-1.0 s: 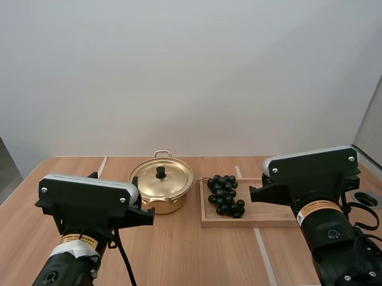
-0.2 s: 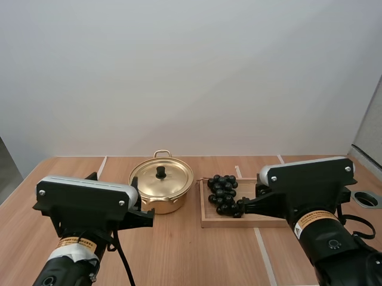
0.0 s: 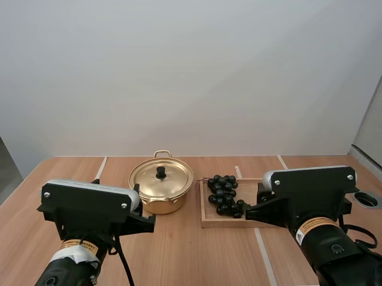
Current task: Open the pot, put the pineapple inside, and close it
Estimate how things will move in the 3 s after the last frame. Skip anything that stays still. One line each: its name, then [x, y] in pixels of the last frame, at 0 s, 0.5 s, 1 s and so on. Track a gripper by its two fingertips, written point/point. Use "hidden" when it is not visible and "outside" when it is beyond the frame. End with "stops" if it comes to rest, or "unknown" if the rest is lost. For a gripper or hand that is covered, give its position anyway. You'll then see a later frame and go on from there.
robot's left gripper: [96, 180]/[135, 184] [100, 201]/[137, 207] [114, 203]/[123, 205] [118, 204]/[118, 204] [112, 204]/[112, 204] stops
robot's right gripper: [260, 181]/[297, 178] [258, 213]/[293, 212] [255, 213]/[290, 211] [256, 215]/[291, 212] [272, 214]/[272, 214] stops

